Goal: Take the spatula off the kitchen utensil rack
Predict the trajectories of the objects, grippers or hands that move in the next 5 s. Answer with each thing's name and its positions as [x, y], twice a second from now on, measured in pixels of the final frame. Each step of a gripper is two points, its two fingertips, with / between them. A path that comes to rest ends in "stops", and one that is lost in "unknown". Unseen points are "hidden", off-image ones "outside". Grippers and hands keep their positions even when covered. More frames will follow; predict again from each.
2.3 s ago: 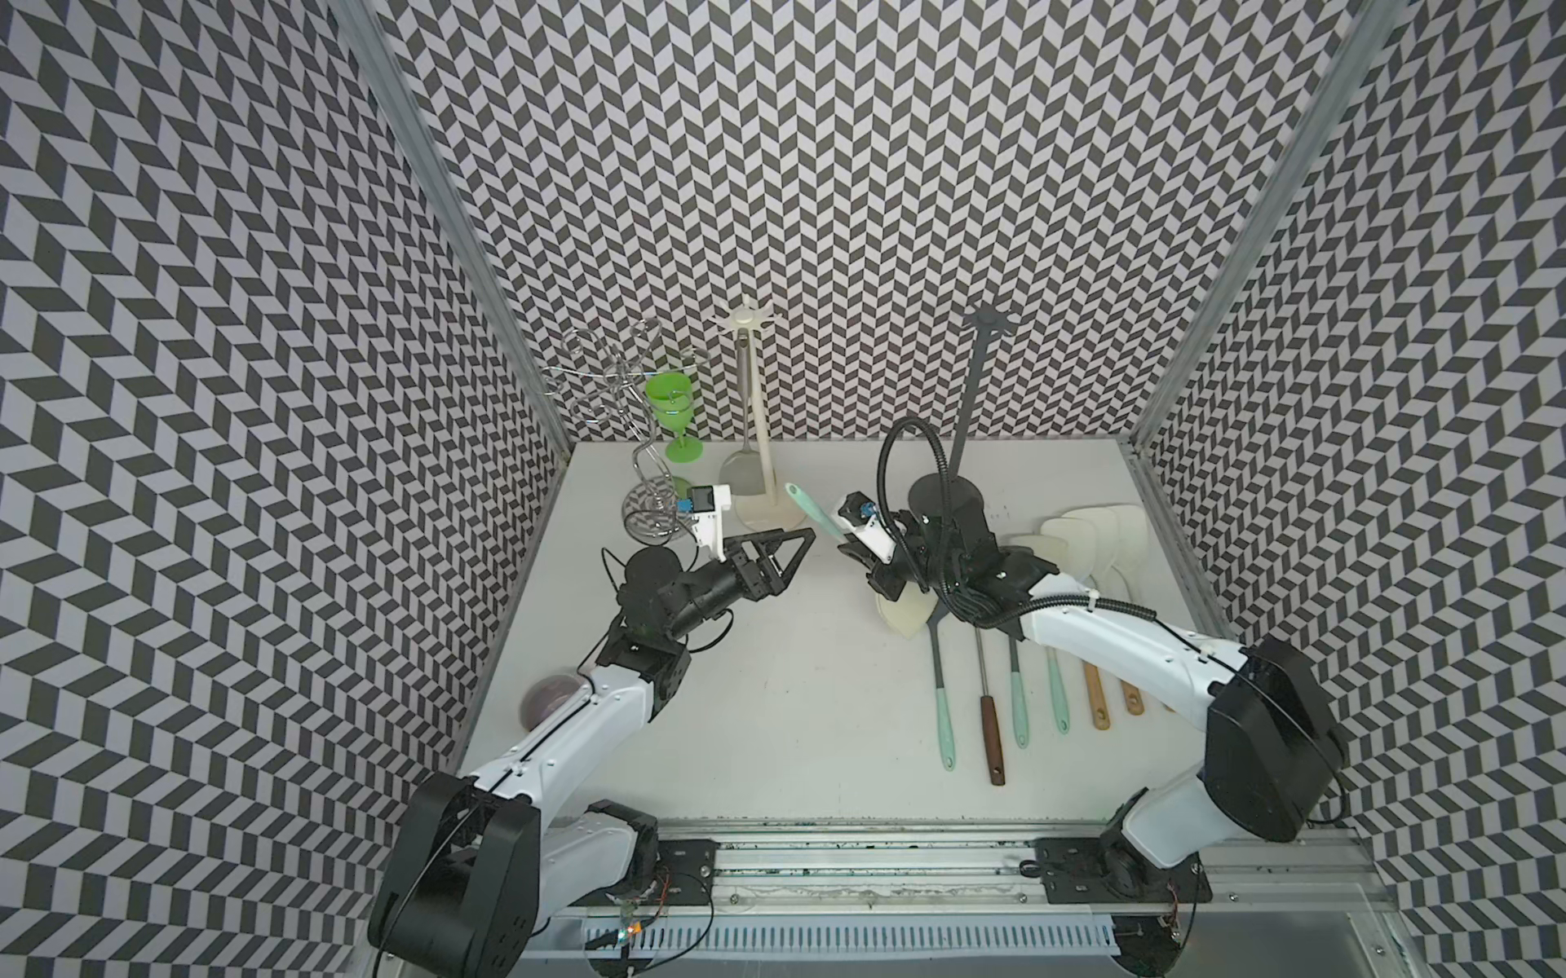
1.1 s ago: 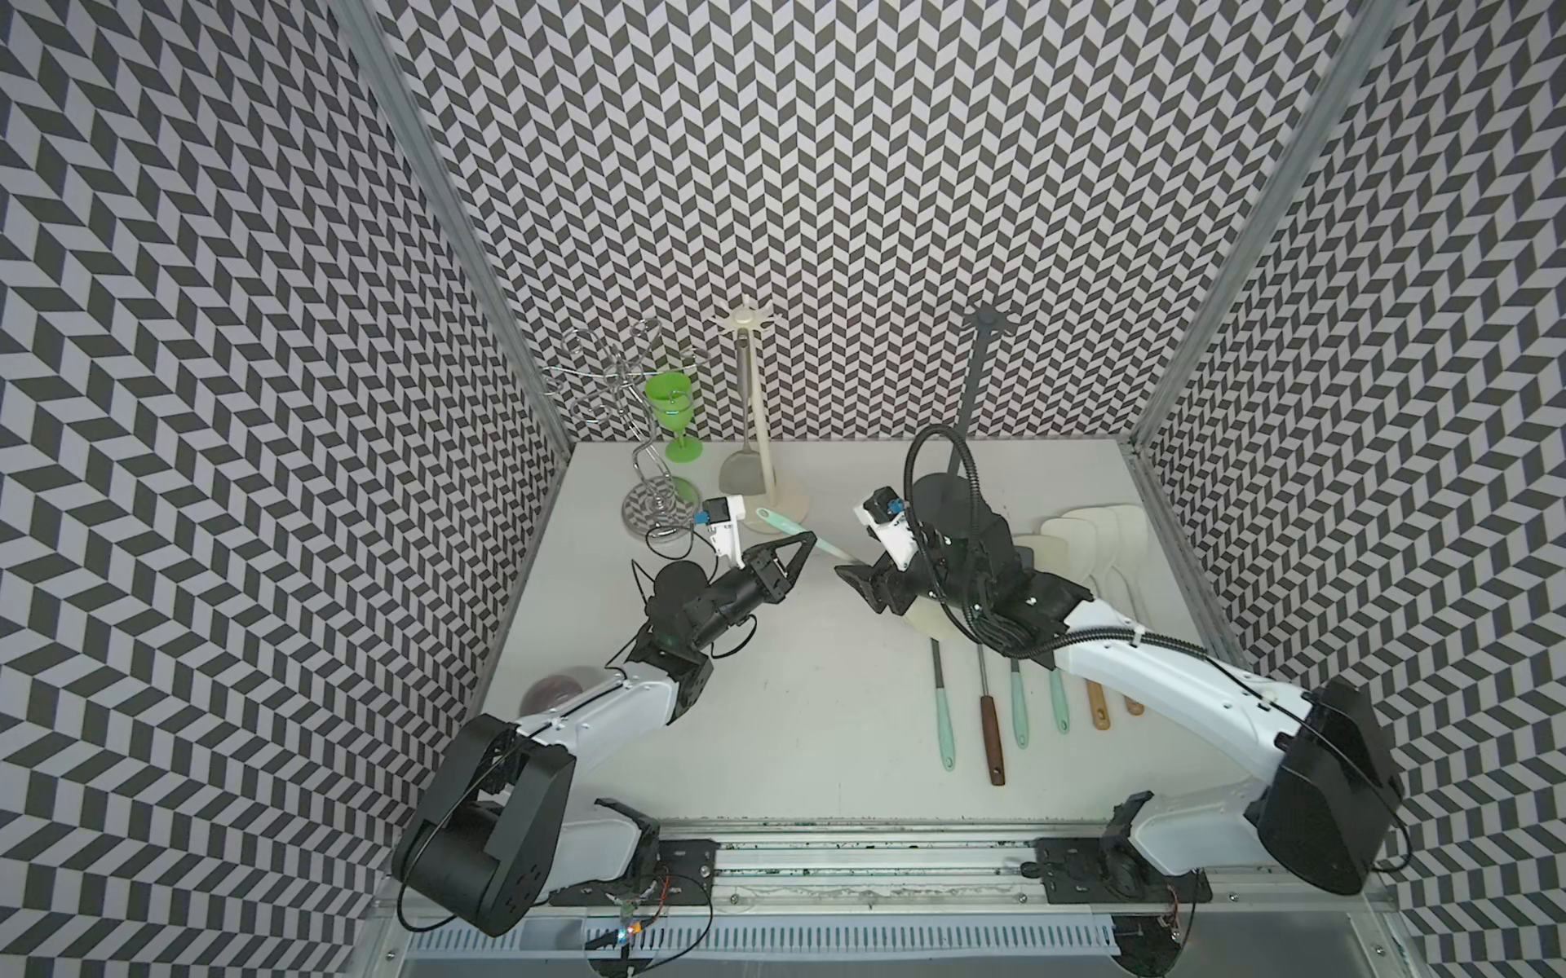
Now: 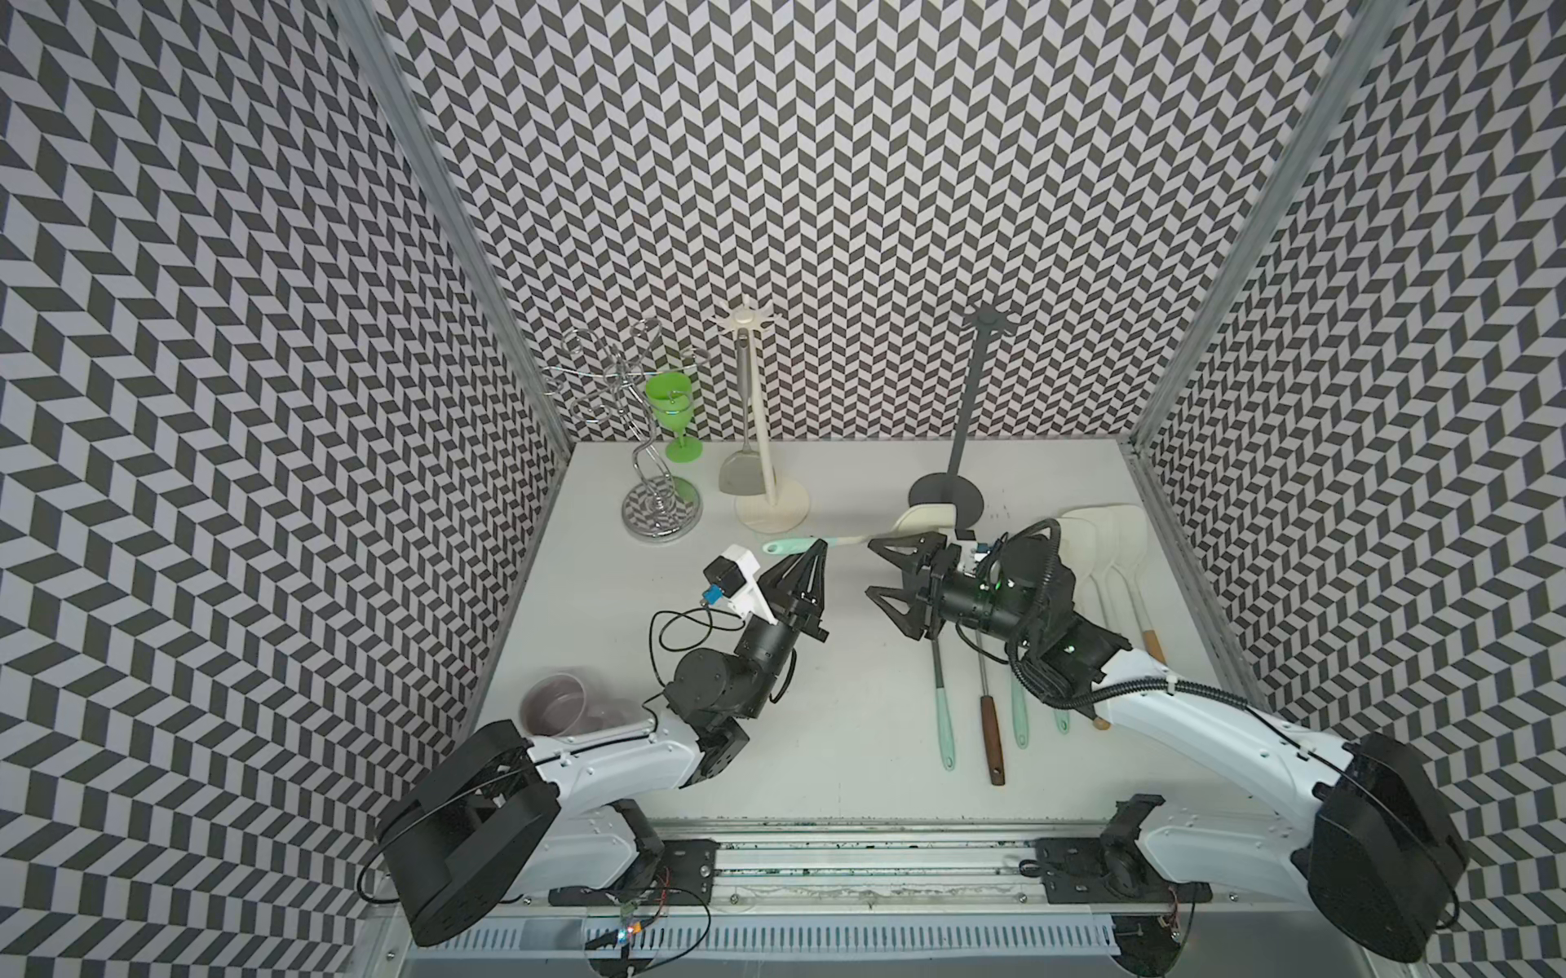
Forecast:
cream spatula with mint handle: [869, 533] [866, 534] [864, 535] [883, 533] [931, 554] [897, 628] [893, 639] [889, 649] stops
left gripper: [817, 540]/[825, 543] [816, 548]/[825, 551] [815, 556]/[825, 558] [797, 567]/[837, 573] [764, 571]/[821, 587] [729, 585]/[787, 587] [726, 590]/[782, 590] [724, 595]/[777, 592] [721, 598]/[772, 594] [716, 595]/[768, 594] [705, 592]/[757, 599]
right gripper: [866, 592]/[869, 543] [862, 572]/[864, 539] [857, 552]/[860, 536] [874, 544]/[874, 532] [917, 562]/[921, 552] [892, 621]/[904, 622] [886, 635]/[900, 636] [881, 649]/[896, 651] [875, 657]/[892, 657] [869, 640]/[888, 628] [897, 637]/[926, 626]

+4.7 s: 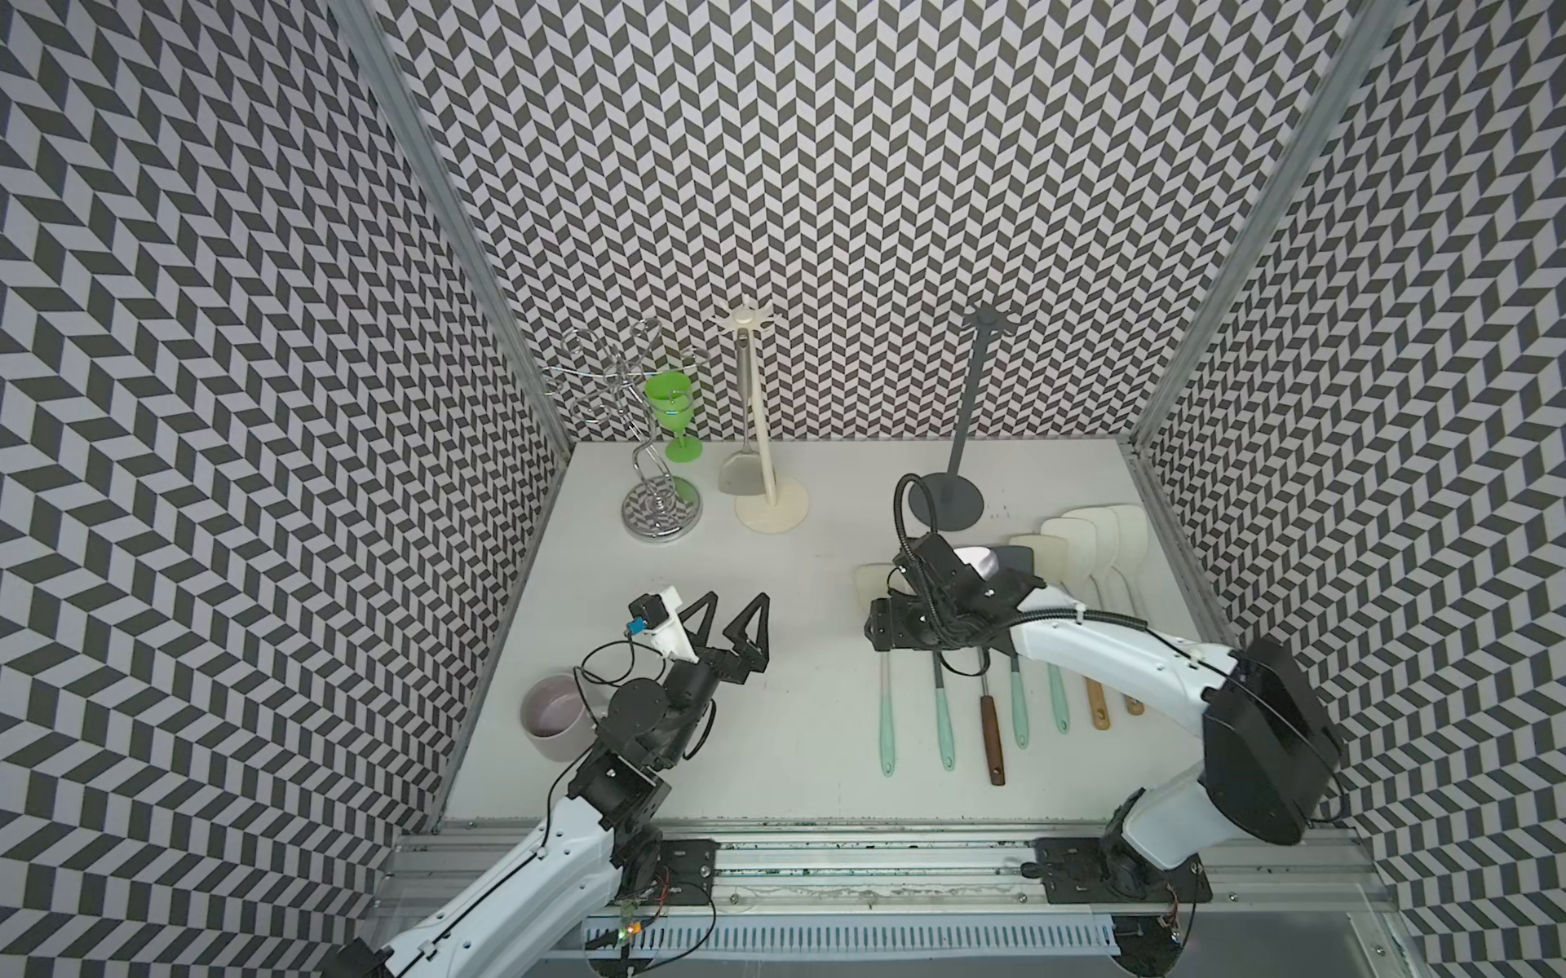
left gripper: [714, 594]/[766, 594] [698, 590]/[752, 602] [704, 558]/[751, 567] [715, 520]/[754, 521] [719, 476]/[751, 472] [726, 437]/[751, 434] [736, 415]/[754, 413] [741, 405]/[754, 404] [741, 405]/[752, 405] [739, 408]/[749, 408] [740, 418]/[751, 418]
right gripper: [866, 633]/[886, 616] [917, 639]/[953, 632] [923, 637]/[966, 627] [918, 633]/[965, 616] [923, 628]/[973, 606] [930, 627]/[980, 605] stops

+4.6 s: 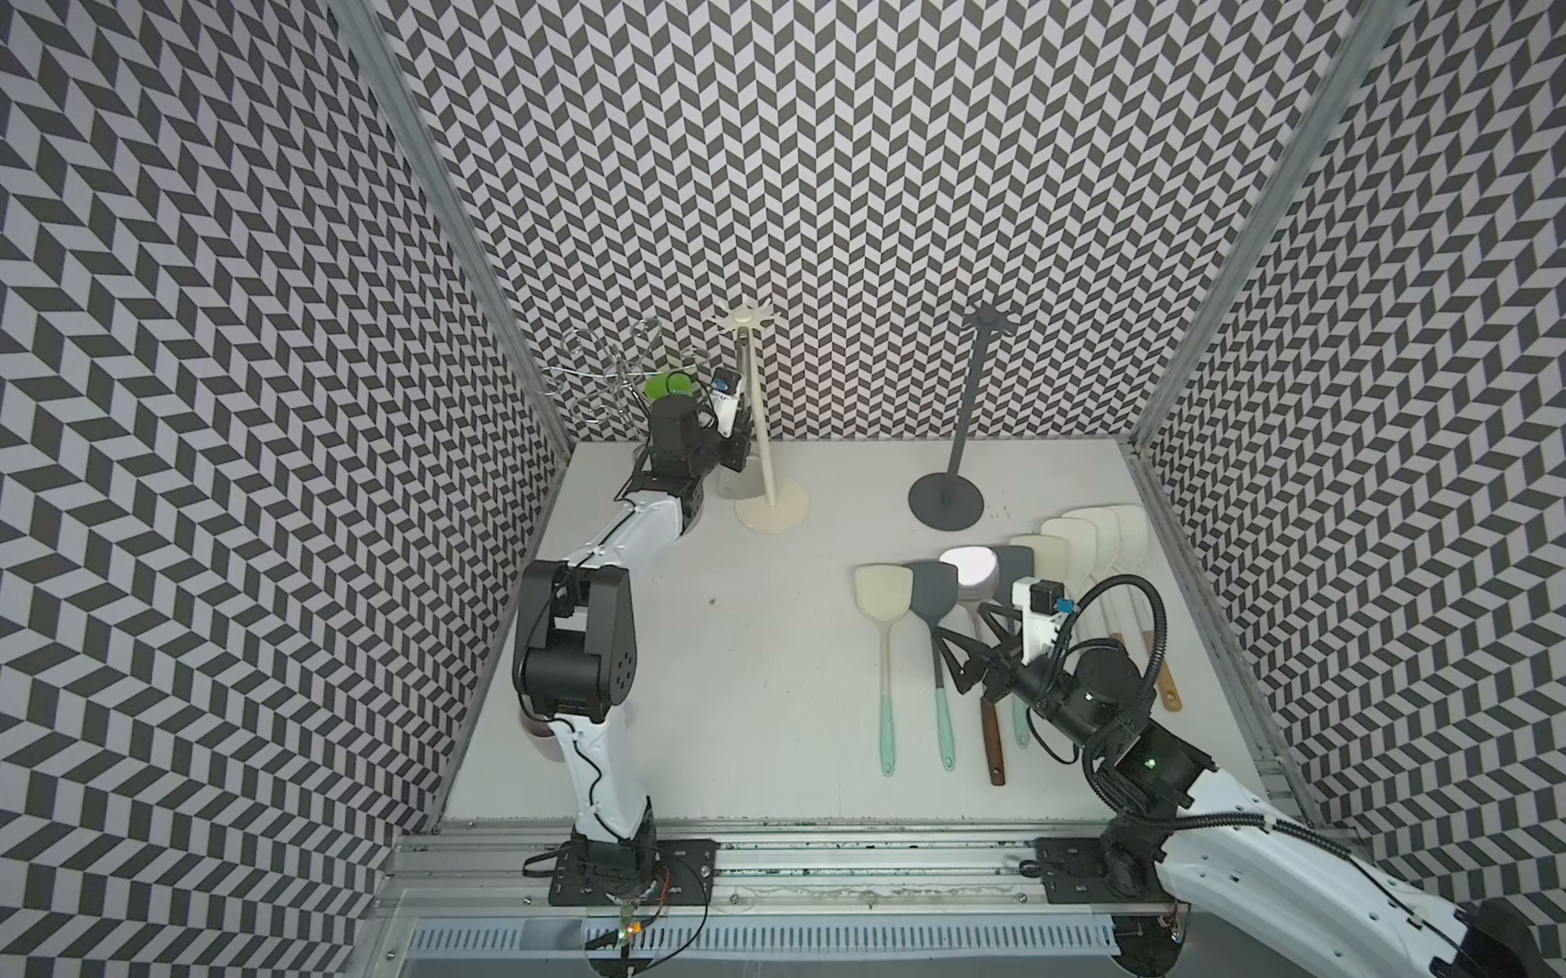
stainless steel spatula: [741, 425] [746, 442] [750, 459] [753, 473] [752, 479] [785, 488] [827, 512] [838, 528] [836, 532] [830, 541] [852, 531]
left gripper: [739, 408]/[749, 408] [741, 421]/[751, 421] [742, 433]/[754, 433] [744, 445]/[756, 445] [742, 457]/[754, 457] [780, 472]/[790, 474] [827, 494]/[835, 498] [842, 505]/[850, 510] [839, 504]/[852, 511] [823, 487]/[853, 507] [812, 476]/[817, 483]
right gripper: [932, 626]/[981, 604] [938, 628]/[985, 606] [943, 629]/[988, 607] [947, 631]/[991, 609] [945, 633]/[989, 611] [939, 623]/[981, 595] [898, 546]/[938, 514] [856, 481]/[889, 457] [833, 454]/[854, 443] [850, 451]/[863, 444] [890, 461]/[903, 454]

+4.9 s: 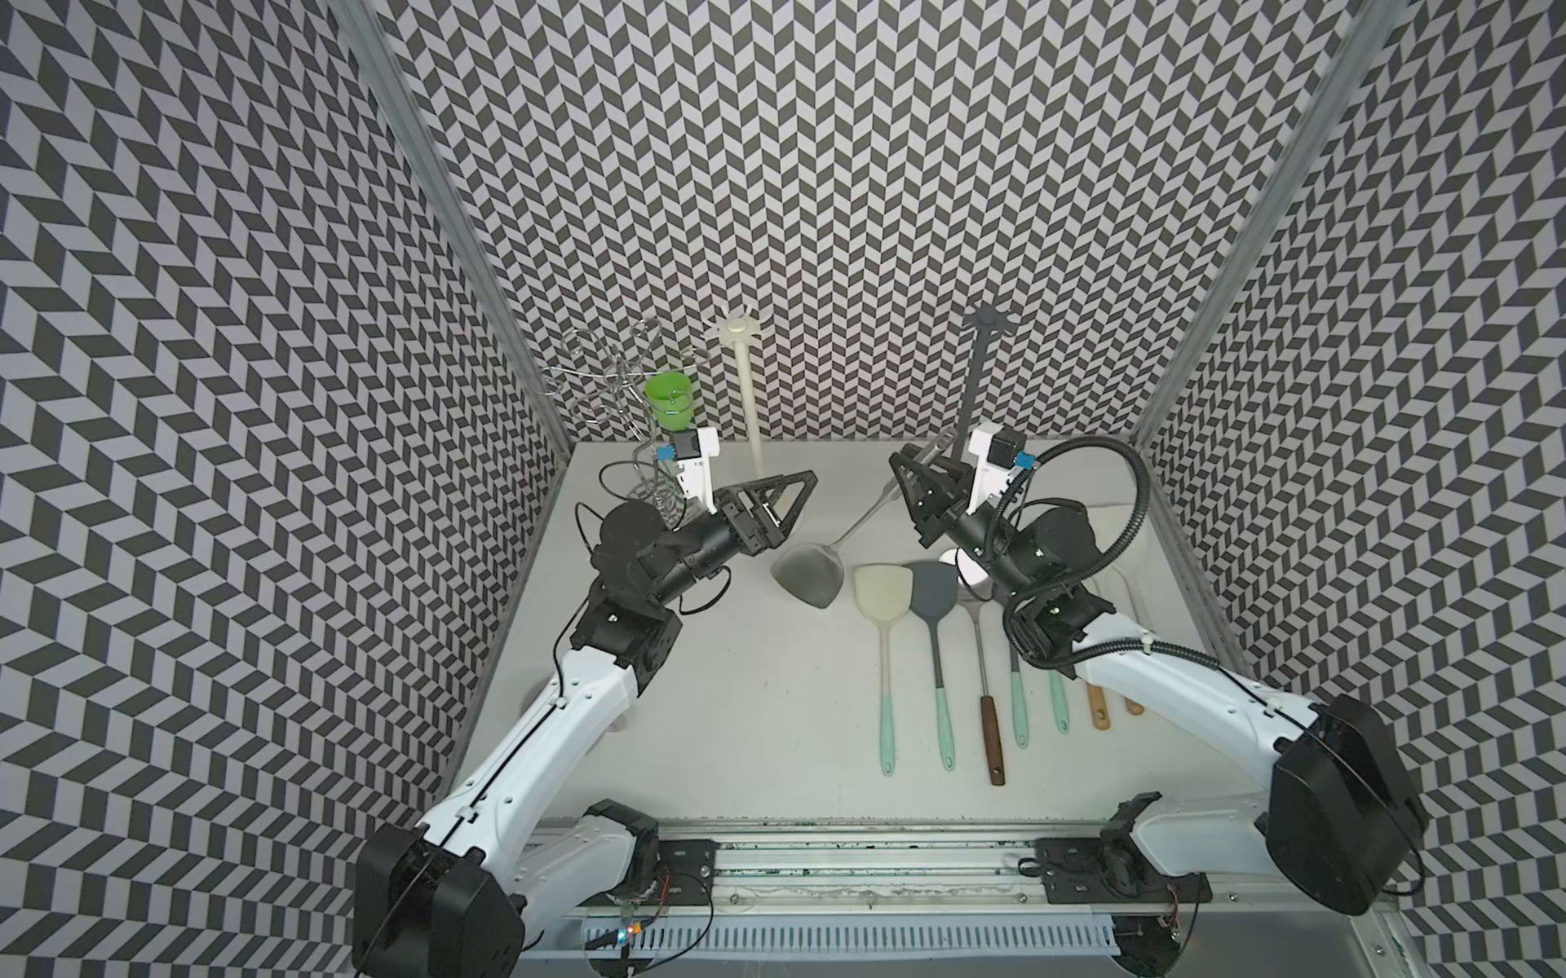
stainless steel spatula: [851, 531] [856, 535] [860, 540] [863, 549] [862, 570] [856, 573] [847, 567] [810, 551] [758, 530] [751, 522] [790, 524]
left gripper: [810, 474]/[815, 479] [827, 489]/[835, 509] [844, 503]/[854, 538] [858, 521]/[868, 563] [862, 550]/[867, 573] [856, 553]/[860, 568] [845, 542]/[850, 555] [807, 527]/[812, 540] [754, 511]/[761, 524] [758, 508]/[767, 515] [806, 515]/[816, 520]
right gripper: [891, 460]/[903, 452] [888, 470]/[901, 462] [885, 481]/[899, 472] [885, 503]/[900, 493] [891, 555]/[908, 545] [886, 574]/[904, 562] [875, 576]/[894, 562] [873, 598]/[904, 570] [875, 630]/[925, 581] [871, 611]/[913, 558] [865, 618]/[882, 578]

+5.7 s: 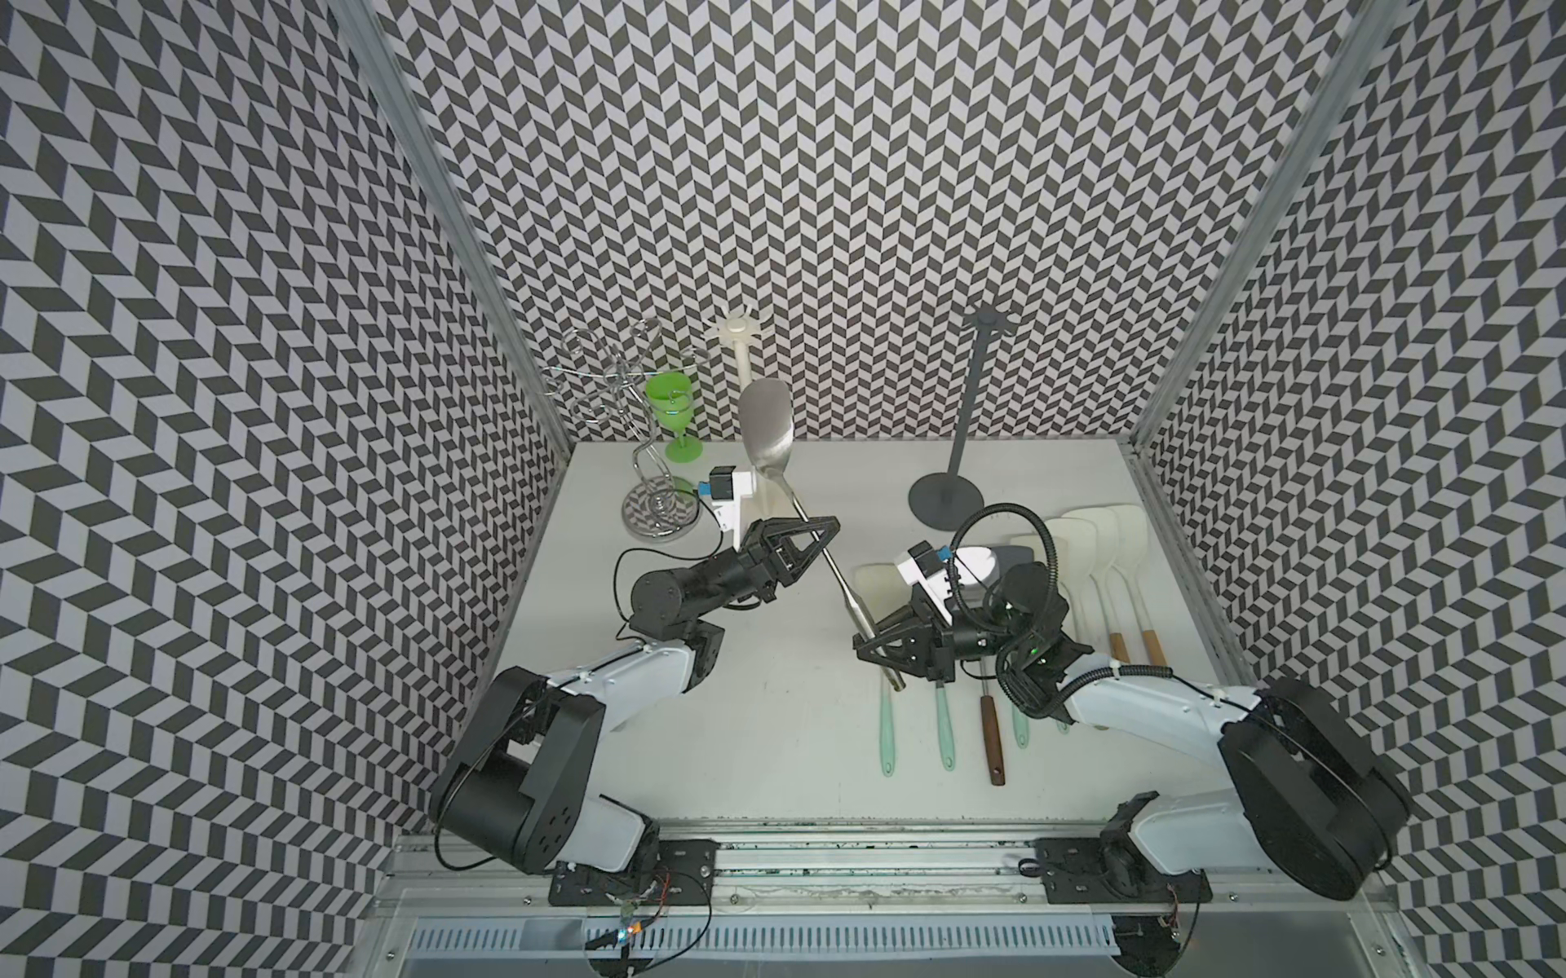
stainless steel spatula: [815, 531] [815, 533] [812, 533] [816, 521] [815, 523] [813, 529] [810, 535] [805, 621] [813, 639] stops
left gripper: [832, 518]/[839, 526] [820, 496]/[834, 516] [810, 477]/[837, 477] [806, 503]/[823, 505] [809, 516]/[822, 519] [813, 524]/[826, 530] [817, 533]/[830, 540] [817, 623]/[825, 631] [825, 644]/[833, 651] [834, 640]/[840, 647] [836, 634]/[841, 642]
right gripper: [856, 650]/[864, 638] [856, 638]/[864, 628] [844, 623]/[856, 616] [844, 615]/[856, 608] [839, 624]/[855, 616] [832, 637]/[853, 628] [825, 650]/[851, 641] [888, 604]/[932, 597] [892, 616]/[938, 607] [896, 621]/[943, 610] [902, 625]/[948, 613]

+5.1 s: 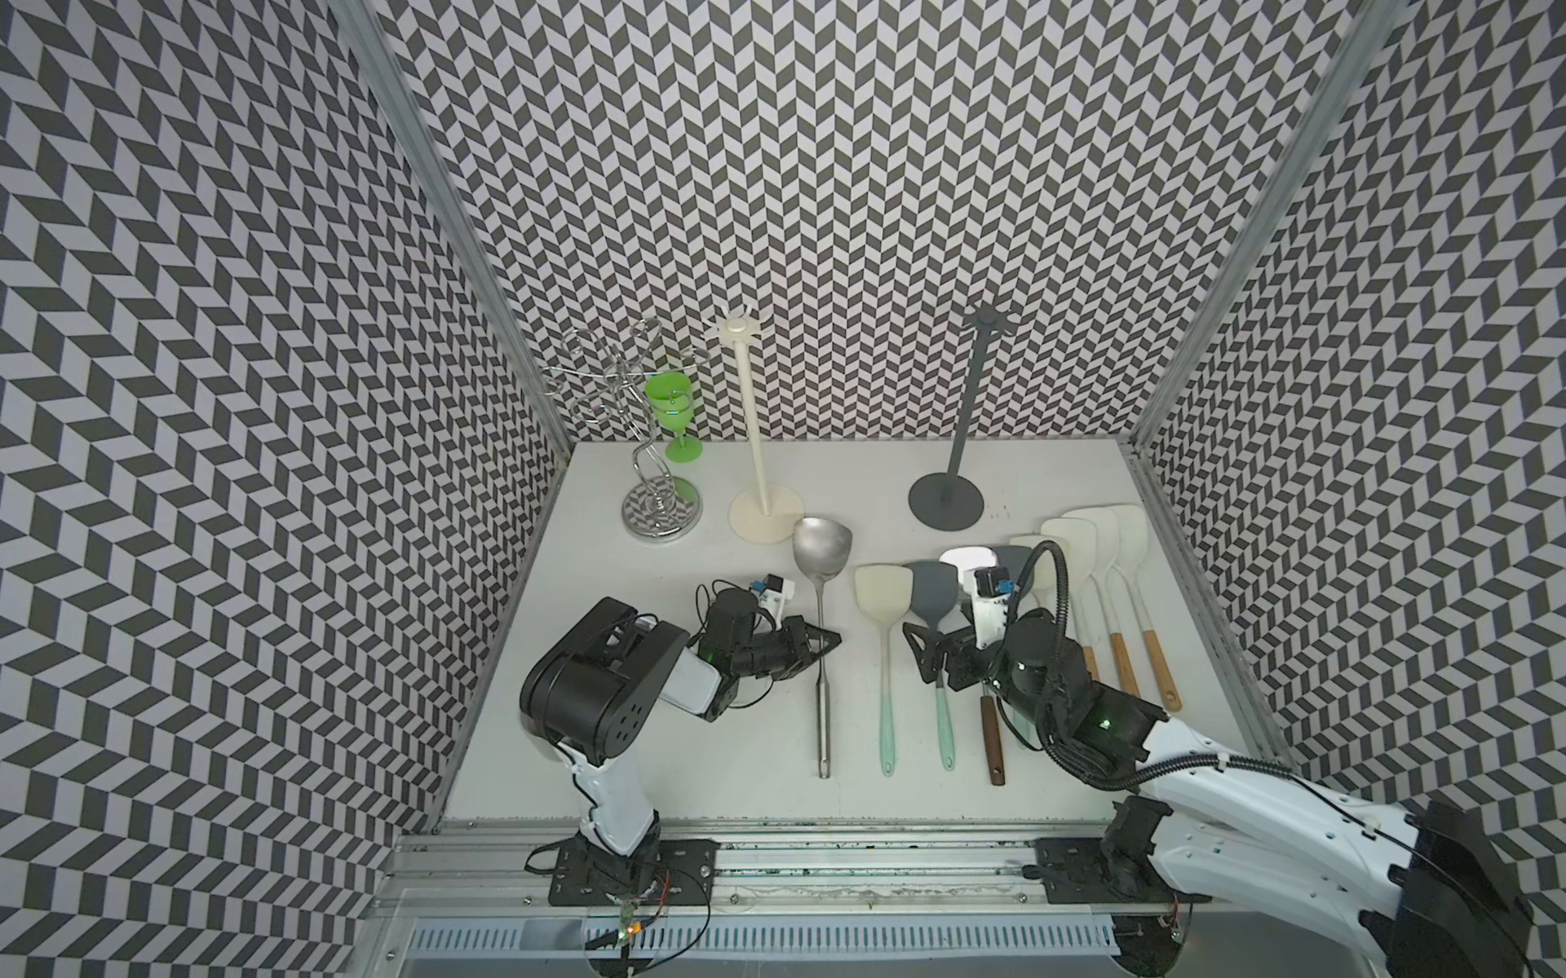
left gripper: [837, 633]/[842, 641] [842, 633]/[847, 641] [844, 628]/[851, 638] [842, 609]/[849, 619] [850, 601]/[854, 619] [858, 601]/[859, 626] [809, 597]/[829, 617] [685, 575]/[749, 582] [632, 568]/[695, 573] [622, 574]/[681, 578] [622, 562]/[679, 565]
right gripper: [903, 626]/[949, 614] [908, 623]/[957, 609] [913, 626]/[964, 609] [918, 628]/[971, 609] [924, 627]/[978, 607] [931, 627]/[985, 607] [945, 618]/[1004, 601] [996, 582]/[1061, 577] [1065, 556]/[1130, 566] [1082, 574]/[1143, 589] [1083, 573]/[1143, 589]

